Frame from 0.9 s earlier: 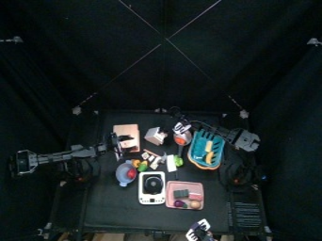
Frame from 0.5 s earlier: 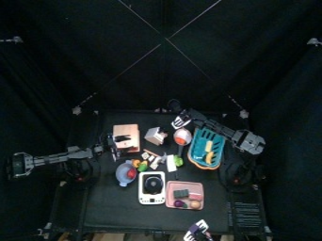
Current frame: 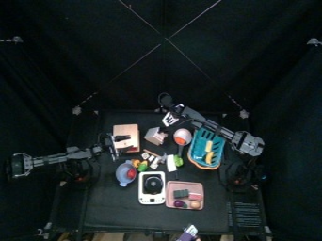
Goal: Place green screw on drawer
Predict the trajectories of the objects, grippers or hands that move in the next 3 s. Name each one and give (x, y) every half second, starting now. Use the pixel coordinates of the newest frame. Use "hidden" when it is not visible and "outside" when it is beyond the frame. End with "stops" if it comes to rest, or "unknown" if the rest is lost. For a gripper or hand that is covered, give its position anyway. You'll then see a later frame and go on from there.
green screw: hidden hidden (139, 124) (133, 127) (130, 130) hidden hidden
robot's left gripper: (128, 144) (129, 141) (130, 138) (125, 136) (116, 137) stops
robot's right gripper: (167, 119) (148, 122) (141, 125) (134, 128) (130, 130) (128, 133) (127, 133)

